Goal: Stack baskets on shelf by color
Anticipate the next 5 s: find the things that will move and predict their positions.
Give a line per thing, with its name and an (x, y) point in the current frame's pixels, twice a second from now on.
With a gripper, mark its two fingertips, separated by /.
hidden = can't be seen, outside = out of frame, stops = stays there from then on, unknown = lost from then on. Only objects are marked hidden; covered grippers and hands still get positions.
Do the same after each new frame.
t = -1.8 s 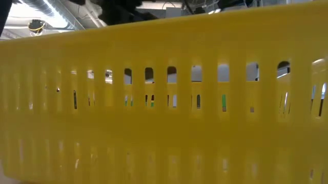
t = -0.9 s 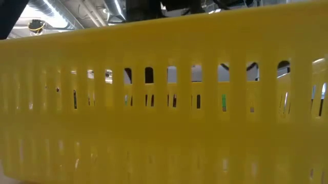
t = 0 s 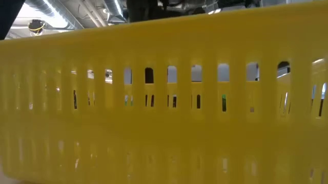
black plastic basket: (183, 116) (183, 116) (183, 116) (183, 116) (183, 116) (183, 116) (183, 116) (184, 111) hidden hidden (184, 57)
left gripper: (139, 102)/(161, 102) (138, 64)/(159, 63) (134, 6)/(140, 8) outside outside outside outside outside outside outside outside
right gripper: outside outside (241, 23)/(256, 23) (222, 40)/(239, 40) (208, 64)/(227, 64) (201, 87)/(219, 87) (200, 102)/(213, 102) (200, 104)/(208, 104) (200, 80)/(206, 80) (198, 54)/(204, 54) (192, 61)/(198, 61)

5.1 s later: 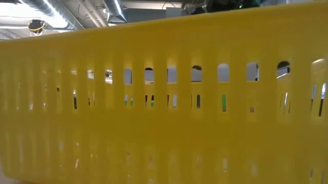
black plastic basket: (184, 57) (177, 82) (163, 90) (156, 93) stops
right gripper: (191, 64)/(197, 64) (179, 83)/(186, 83) (174, 90)/(180, 90) (172, 93)/(178, 93) (171, 94)/(177, 94) (171, 94)/(177, 94) (171, 94)/(178, 94) (169, 94)/(181, 94) (169, 94)/(182, 94) stops

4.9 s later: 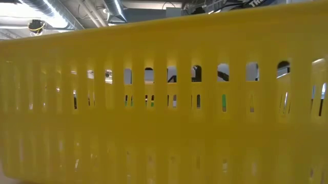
left gripper: outside outside outside outside outside outside outside outside outside (85, 20)/(94, 17) (69, 44)/(84, 41)
right gripper: (169, 92)/(182, 92) (175, 92)/(188, 92) (190, 65)/(202, 65) (189, 79)/(201, 79) (189, 93)/(200, 93) (189, 94)/(200, 94) (192, 84)/(203, 84) (209, 47)/(222, 47) (227, 25)/(242, 24) (242, 8)/(259, 6) outside

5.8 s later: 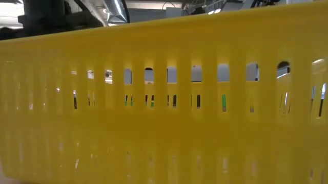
yellow plastic basket: (46, 115) (46, 115) (46, 115) (49, 113) (80, 92) (123, 73) (148, 79) (159, 91) (156, 102) (156, 110) (156, 111)
left gripper: (44, 82)/(67, 79) (44, 101)/(63, 98) (46, 113)/(57, 111) (49, 112)/(56, 111) (82, 92)/(88, 91) (121, 73)/(128, 72) (143, 80)/(149, 79) (151, 93)/(157, 92) (148, 106)/(154, 105) (145, 109)/(155, 108) (140, 81)/(154, 80)

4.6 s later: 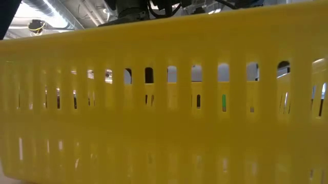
yellow plastic basket: (156, 111) (156, 111) (156, 111) (156, 111) (156, 111) (156, 111) (156, 111) (156, 111) (156, 111) (165, 100) (186, 72)
left gripper: (145, 110)/(156, 109) (139, 74)/(153, 73) (134, 46)/(151, 45) outside outside outside outside outside outside outside outside
right gripper: outside outside outside outside (190, 22)/(203, 21) (188, 64)/(204, 64) (186, 84)/(200, 84) (184, 90)/(200, 90) (183, 96)/(197, 96) (189, 92)/(197, 92) (206, 68)/(213, 68)

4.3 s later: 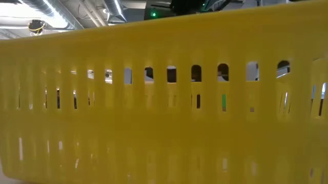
yellow plastic basket: (156, 111) (177, 84) (198, 56) (217, 37) (229, 55) (240, 73) (249, 88) stops
right gripper: (182, 102)/(191, 102) (199, 78)/(207, 78) (216, 53)/(223, 53) (231, 36)/(237, 36) (236, 53)/(242, 53) (241, 69)/(247, 69) (244, 80)/(251, 80) (240, 71)/(250, 71) (235, 62)/(249, 62) (238, 51)/(253, 51) (246, 38)/(262, 38)

